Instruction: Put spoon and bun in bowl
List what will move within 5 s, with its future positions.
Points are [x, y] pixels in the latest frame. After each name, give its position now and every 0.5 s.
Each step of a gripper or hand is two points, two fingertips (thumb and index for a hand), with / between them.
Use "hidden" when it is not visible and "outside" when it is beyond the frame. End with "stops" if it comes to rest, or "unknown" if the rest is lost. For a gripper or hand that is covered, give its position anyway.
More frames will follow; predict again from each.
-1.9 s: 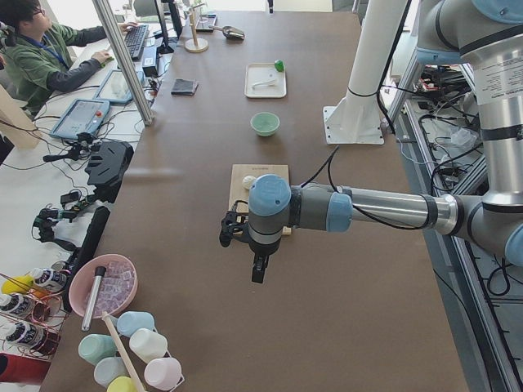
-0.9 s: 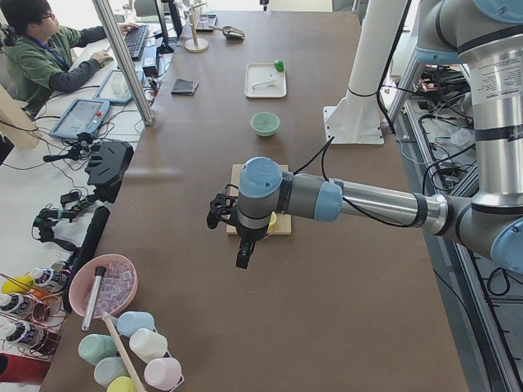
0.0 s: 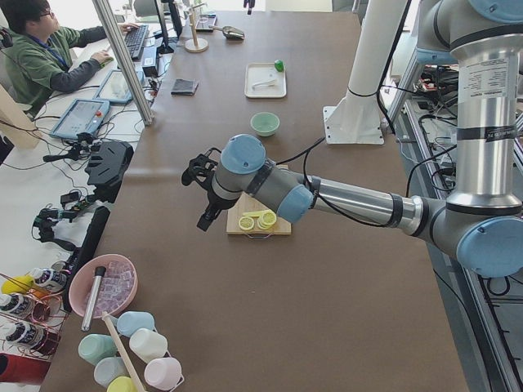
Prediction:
white spoon: [265, 82] [265, 82] [265, 82] [265, 82] [265, 82] [263, 84] [264, 89] [268, 101] [266, 111] hidden hidden
hand on the right: [129, 30]/[138, 26] [129, 31]/[138, 26] [130, 31]/[139, 27] [130, 31]/[139, 27] [130, 31]/[139, 27] [129, 31]/[138, 27] [129, 32]/[138, 28] [130, 35]/[139, 32] [132, 36]/[142, 33] [104, 48]/[107, 49] [72, 62]/[66, 67]
robot's left gripper: [205, 226]/[222, 203] [215, 195]/[229, 175] [219, 188]/[232, 169] [218, 187]/[232, 168] [218, 187]/[232, 168] [218, 188]/[232, 168] [218, 188]/[232, 169] [218, 189]/[232, 169] [218, 190]/[232, 170] [219, 189]/[232, 170] [227, 180]/[237, 161]
robot's right gripper: [248, 14]/[243, 8] [248, 39]/[245, 31] [255, 70]/[252, 61] [260, 83]/[257, 74] [262, 86]/[260, 80] [261, 85]/[261, 84] [257, 92]/[257, 91] [262, 101]/[262, 100] [262, 112]/[263, 112] [257, 112]/[264, 109] [244, 89]/[254, 82]

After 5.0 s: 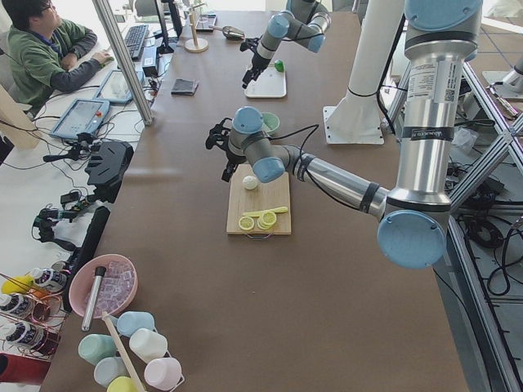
white bun: [250, 182] [250, 182] [250, 182] [252, 170] [255, 149] [258, 127] [261, 126] stops
hand on the left: [107, 54]/[114, 58] [107, 54]/[114, 58] [107, 54]/[114, 58] [107, 54]/[114, 58] [107, 54]/[114, 58] [107, 54]/[114, 58] [107, 54]/[114, 58] [107, 54]/[114, 58] [107, 54]/[113, 58] [106, 53]/[112, 56] [93, 46]/[98, 45]
hand on the right: [71, 62]/[65, 68] [72, 62]/[66, 67] [74, 61]/[67, 67] [74, 61]/[67, 67] [74, 61]/[67, 67] [74, 61]/[67, 67] [74, 61]/[67, 67] [74, 61]/[67, 67] [74, 61]/[67, 67] [75, 61]/[67, 66] [77, 49]/[74, 50]
robot's left gripper: [227, 179]/[238, 161] [241, 182]/[250, 165] [245, 186]/[252, 174] [245, 176]/[246, 174] [246, 140]/[247, 137] [256, 122]/[256, 121] [262, 118]/[263, 115] [256, 132]/[260, 116] [226, 158]/[237, 143] [197, 231]/[217, 214] [201, 304]/[223, 279]
robot's right gripper: [244, 89]/[253, 81] [239, 58]/[242, 48] [238, 36]/[237, 28] [239, 21]/[237, 14] [246, 7]/[242, 0] [254, 2]/outside [256, 2]/outside [261, 2]/outside [267, 4]/outside stops

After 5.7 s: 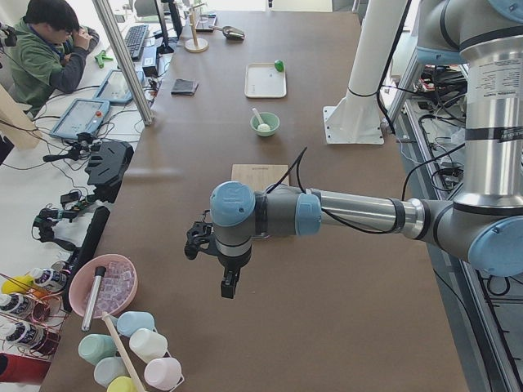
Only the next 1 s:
hand on the left: [74, 35]/[78, 30] [92, 45]/[97, 44] [107, 54]/[114, 57]
hand on the right: [80, 33]/[83, 29] [77, 48]/[75, 48] [74, 61]/[67, 66]

